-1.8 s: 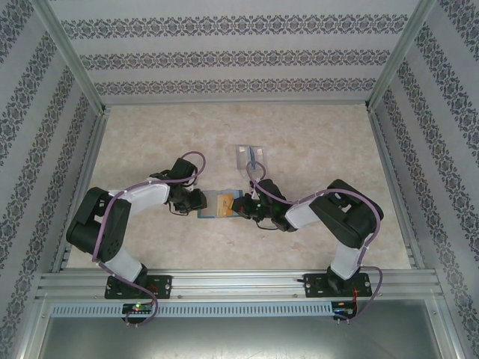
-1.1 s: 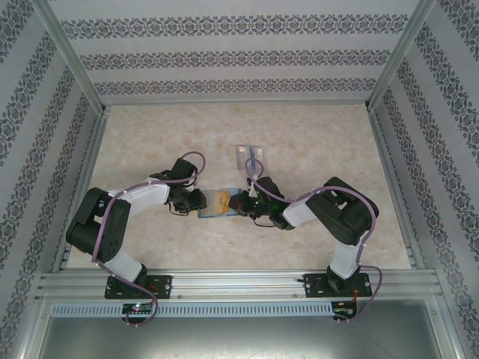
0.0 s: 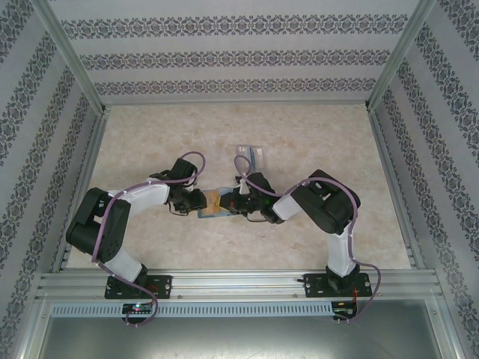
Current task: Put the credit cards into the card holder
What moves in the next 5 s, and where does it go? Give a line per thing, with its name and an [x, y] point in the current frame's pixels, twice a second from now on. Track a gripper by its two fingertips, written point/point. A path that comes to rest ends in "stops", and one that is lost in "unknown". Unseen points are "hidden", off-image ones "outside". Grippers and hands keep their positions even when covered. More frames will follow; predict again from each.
robot's left gripper: [198, 208]/[204, 207] [197, 207]/[205, 205] [198, 204]/[204, 202] [198, 208]/[202, 207] [199, 207]/[202, 206] [187, 203]/[192, 201] [192, 209]/[193, 208] [192, 208]/[193, 208] [189, 205]/[194, 203] stops
robot's right gripper: [217, 204]/[217, 204] [216, 204]/[217, 205] [219, 205]/[222, 206] [217, 203]/[220, 204] [216, 204]/[218, 205] [214, 205]/[215, 205] [211, 205]/[213, 205] [211, 205]/[213, 205] [216, 195]/[223, 195] [224, 199]/[235, 195] [229, 200]/[240, 195]

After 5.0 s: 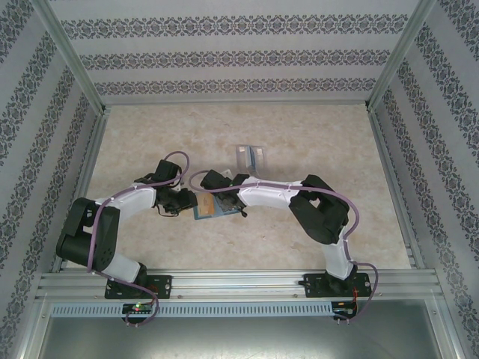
orange credit card: [205, 204] [205, 204] [205, 204] [206, 204] [204, 204] [209, 202] [211, 196] hidden hidden hidden hidden
robot's left gripper: [188, 207]/[195, 205] [189, 208]/[196, 205] [190, 208]/[196, 206] [191, 209]/[197, 207] [191, 209]/[197, 207] [198, 205]/[201, 204] [204, 196]/[208, 193] [212, 192]/[219, 188] [221, 196]/[226, 194] stops
robot's right gripper: [229, 200]/[240, 196] [236, 195]/[246, 191] [240, 196]/[250, 191] [245, 192]/[246, 192] [244, 195]/[244, 195] [243, 195]/[243, 195] [236, 200]/[236, 200] [231, 201]/[231, 201] [241, 199]/[241, 199] [238, 195]/[238, 195] [231, 193]/[232, 193]

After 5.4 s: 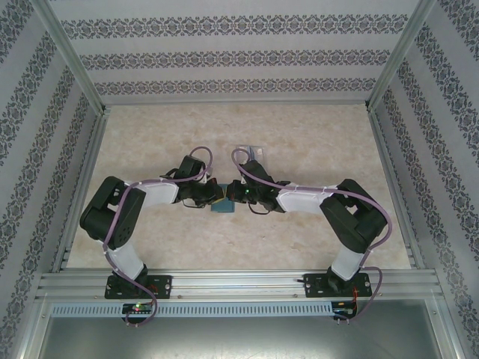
robot's left gripper: [224, 198]/[224, 197] [219, 195]/[220, 194] [207, 198]/[211, 196] [207, 201]/[212, 198] [211, 196]/[216, 193] [216, 192]/[222, 189] [222, 193]/[225, 191] [222, 197]/[226, 195] [222, 196]/[223, 196] [221, 196]/[222, 196] [222, 191]/[222, 191]
robot's right gripper: [228, 192]/[228, 192] [226, 195]/[226, 195] [225, 194]/[225, 194] [222, 194]/[226, 194] [222, 186]/[229, 188] [230, 184]/[236, 186] [231, 188]/[235, 189] [232, 189]/[236, 190] [232, 190]/[236, 191] [230, 191]/[234, 192] [230, 193]/[234, 195]

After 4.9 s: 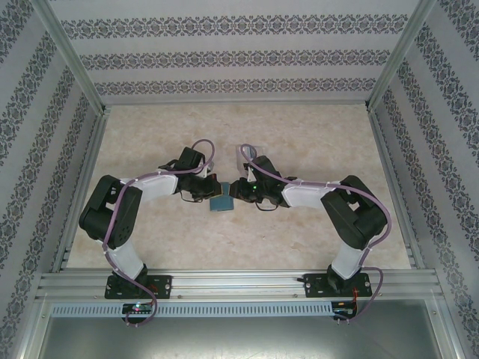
teal card holder: [222, 197] [221, 196] [220, 196] [220, 196] [220, 196] [218, 196] [216, 195] [214, 195] stops
robot's left gripper: [221, 193]/[222, 193] [222, 191]/[222, 191] [221, 193]/[221, 193] [220, 195]/[221, 195] [219, 194]/[220, 194] [217, 197]/[217, 197] [215, 195]/[215, 195] [212, 193]/[213, 193] [209, 194]/[210, 194] stops
robot's right gripper: [230, 192]/[234, 194] [230, 192]/[233, 194] [229, 193]/[233, 194] [228, 191]/[232, 193] [228, 195]/[232, 196] [227, 193]/[231, 194] [223, 191]/[228, 192] [222, 191]/[226, 192] [222, 191]/[226, 193] [214, 188]/[215, 188] [213, 194]/[213, 194]

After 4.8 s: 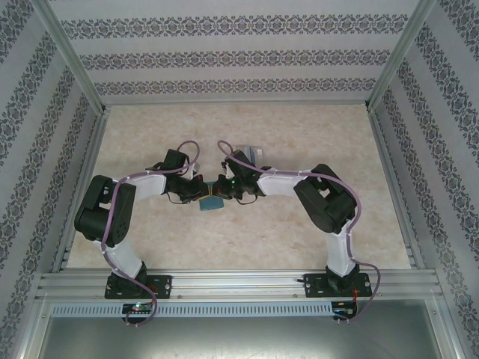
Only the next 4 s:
robot's left gripper: [209, 195]/[209, 194] [208, 194]/[208, 194] [207, 194]/[208, 194] [192, 181]/[198, 179] [144, 174]/[171, 168] [140, 184]/[168, 187] [139, 173]/[164, 173] [142, 170]/[167, 170] [142, 170]/[167, 170]
robot's right gripper: [214, 193]/[214, 193] [212, 193]/[212, 193] [214, 193]/[214, 193] [227, 182]/[232, 182] [289, 157]/[318, 158] [312, 175]/[339, 174] [311, 169]/[337, 170] [312, 163]/[337, 164] [311, 163]/[337, 164]

